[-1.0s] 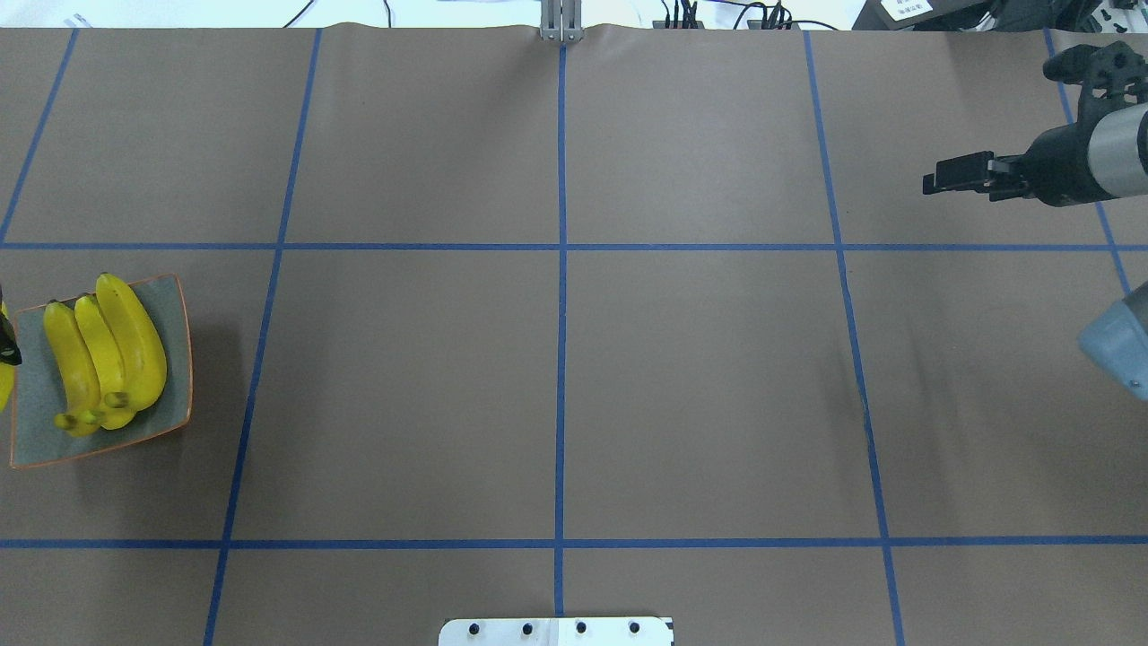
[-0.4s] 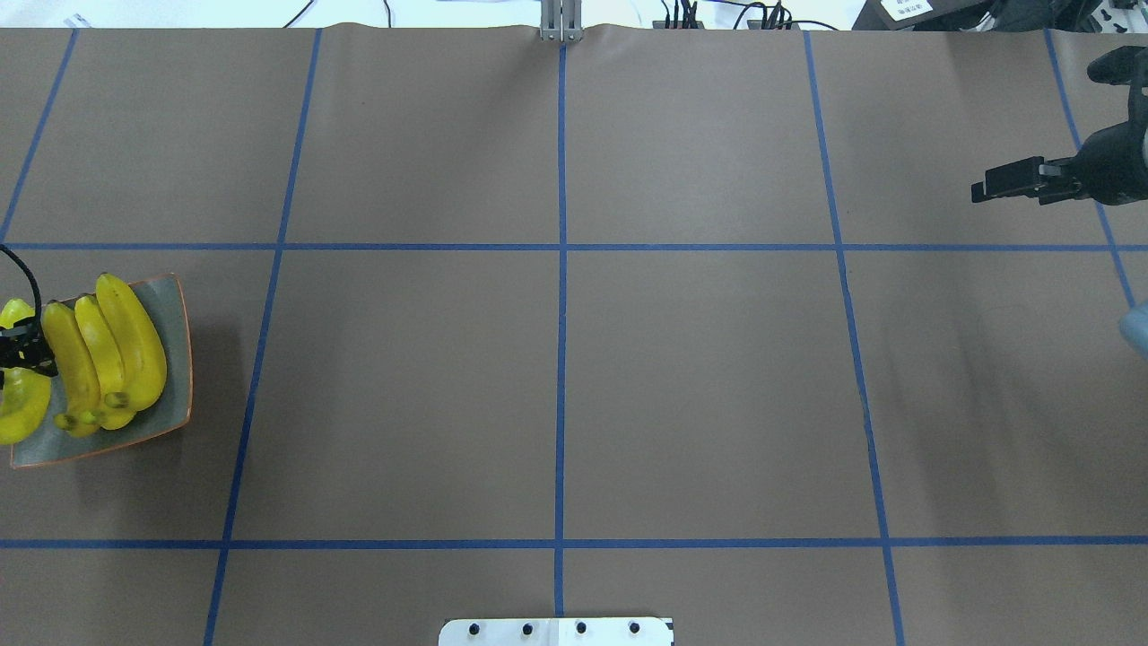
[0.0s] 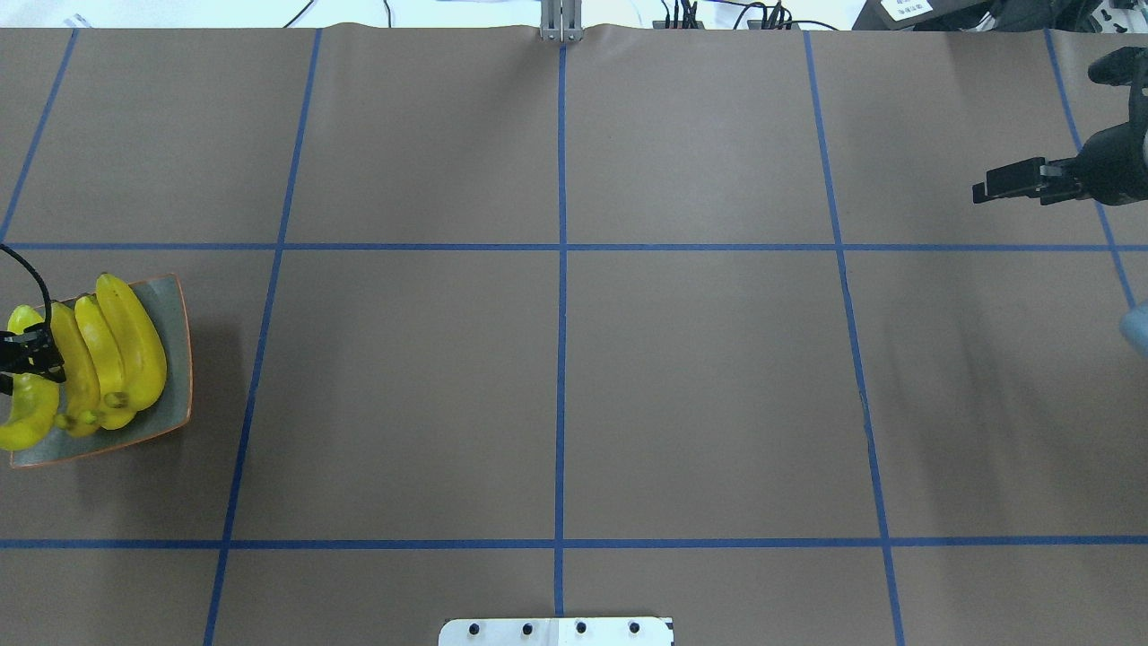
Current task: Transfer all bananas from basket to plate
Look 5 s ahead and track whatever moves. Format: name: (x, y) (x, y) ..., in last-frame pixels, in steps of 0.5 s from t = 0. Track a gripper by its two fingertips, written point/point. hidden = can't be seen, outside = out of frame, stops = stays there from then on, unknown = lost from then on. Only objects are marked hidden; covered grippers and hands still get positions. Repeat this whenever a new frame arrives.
robot's left gripper: (27, 389)/(60, 376) (22, 393)/(56, 379) (20, 394)/(54, 380) (6, 394)/(67, 370) outside/(72, 350) outside/(10, 318) outside outside outside outside outside
robot's right gripper: (976, 196)/(1039, 197) (977, 196)/(1040, 197) (977, 196)/(1040, 197) (978, 196)/(1041, 197) (1011, 184)/(1074, 189) (1076, 183)/(1146, 187) (1137, 221)/outside outside outside outside outside

